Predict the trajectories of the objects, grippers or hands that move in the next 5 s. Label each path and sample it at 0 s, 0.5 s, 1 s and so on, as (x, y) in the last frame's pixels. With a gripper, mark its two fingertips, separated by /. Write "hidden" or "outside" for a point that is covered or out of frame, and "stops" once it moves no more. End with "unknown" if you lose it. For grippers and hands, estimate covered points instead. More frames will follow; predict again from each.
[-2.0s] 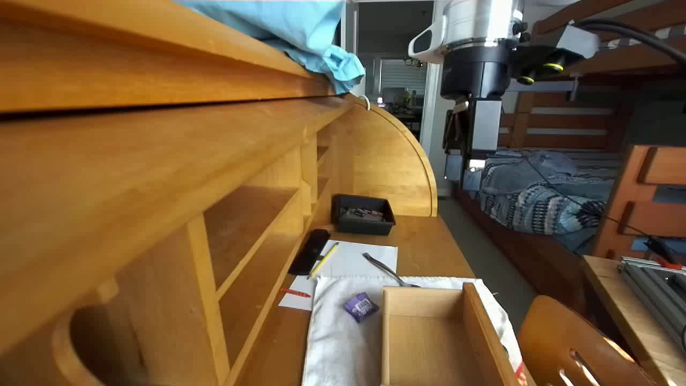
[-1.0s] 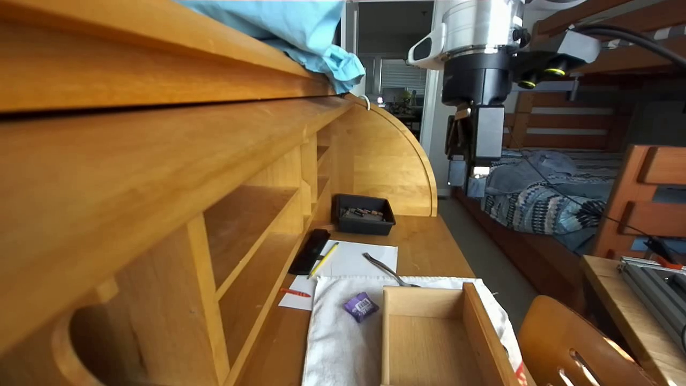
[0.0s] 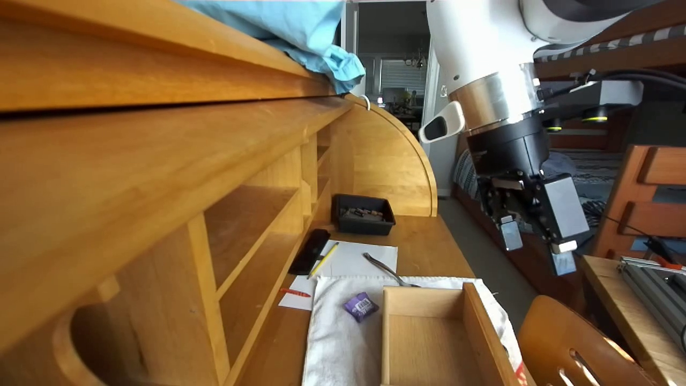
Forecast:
gripper: (514, 247)/(558, 270) (502, 262)/(547, 294) (492, 265)/(535, 299) (512, 291)/(554, 333) (521, 304)/(563, 355) (507, 312)/(547, 370) (492, 324)/(531, 385) (489, 322)/(526, 382) (457, 303)/(483, 357) (436, 307)/(459, 363) (433, 331)/outside

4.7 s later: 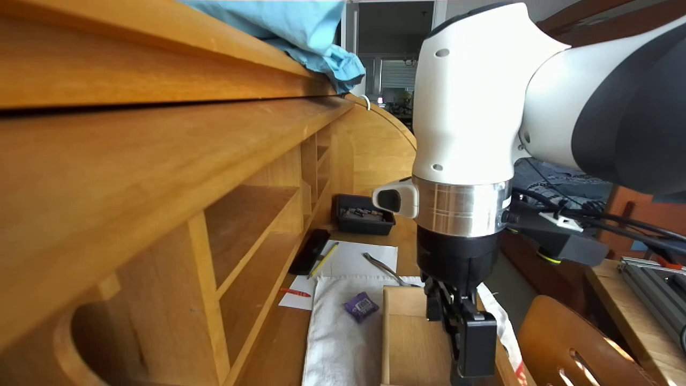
wooden drawer: (442, 347) (442, 347) (442, 347) (442, 347) (441, 347) (439, 347) (439, 345) (433, 335) (417, 323) (402, 321) (394, 324)
gripper: (434, 320)/(458, 379) (433, 329)/outside (434, 334)/outside (431, 353)/outside outside outside outside (437, 377)/(440, 385) (410, 348)/(412, 355) (393, 341)/(394, 348) (387, 352)/(388, 359)

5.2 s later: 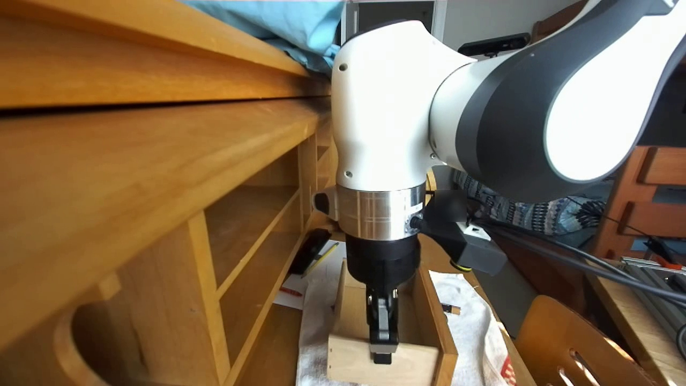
wooden drawer: (390, 325) (379, 321) (370, 325) (374, 334) (390, 340) stops
gripper: (381, 351)/(382, 358) (370, 346)/(370, 353) (360, 348)/(360, 355) (362, 361)/(362, 369) (382, 376)/(382, 385) (388, 360)/outside (436, 357)/outside (483, 351)/outside (485, 340)/outside (477, 339)/outside (481, 331)/outside

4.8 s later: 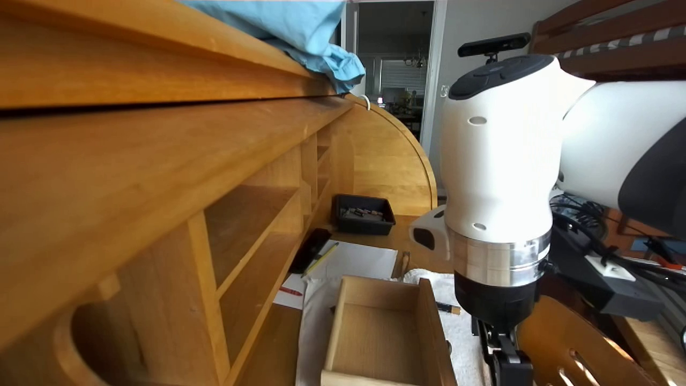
wooden drawer: (388, 343) (388, 343) (388, 343) (388, 343) (387, 344) (384, 344) (380, 344) (377, 344) (375, 343) stops
gripper: (479, 335)/outside (478, 323)/(491, 382) (471, 313)/(480, 368) (462, 305)/(470, 359) (449, 311)/(457, 366) (443, 329)/outside (437, 326)/(444, 384) (434, 327)/(439, 385) (433, 332)/(437, 384) (432, 349)/(434, 371) (432, 351)/(433, 367)

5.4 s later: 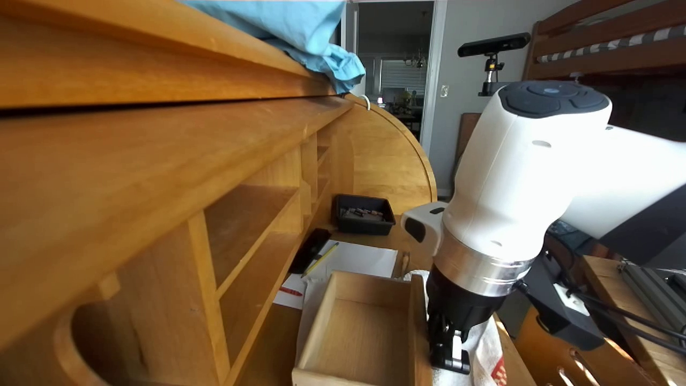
wooden drawer: (369, 341) (369, 334) (384, 319) (402, 297) (418, 279) (423, 276) (423, 266) (422, 250) (424, 233) (428, 225) (432, 219)
gripper: (429, 349)/(430, 364) (431, 344)/(431, 360) (443, 325)/(443, 340) (460, 300)/(460, 313) (477, 280)/(476, 290) (479, 280)/(478, 291) (478, 272)/(476, 282) (474, 256)/(471, 264) (471, 239)/(468, 247) (478, 223)/(476, 230) (479, 223)/(477, 230)

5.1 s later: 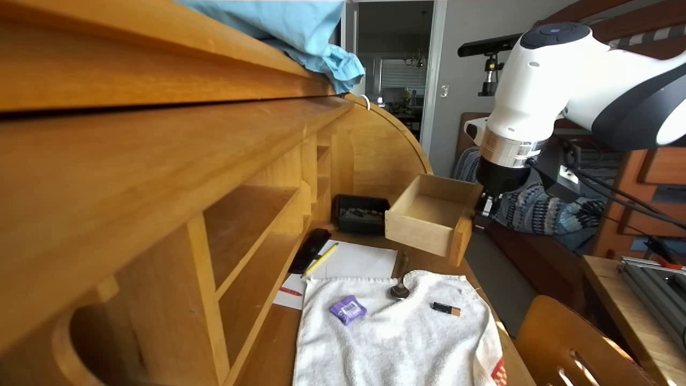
wooden drawer: (433, 218) (426, 212) (419, 206) (413, 202) (409, 198) (408, 200) (404, 199) (396, 193) (389, 188) (382, 183) (374, 181)
gripper: (479, 224)/(477, 231) (469, 220)/(466, 227) (462, 217)/(460, 223) (456, 211)/(455, 217) (446, 201)/(446, 206) (448, 205)/(447, 211) (444, 204)/(443, 209) (434, 197)/(433, 202) (426, 193)/(426, 198) (417, 188)/(417, 192) (408, 186)/(408, 191)

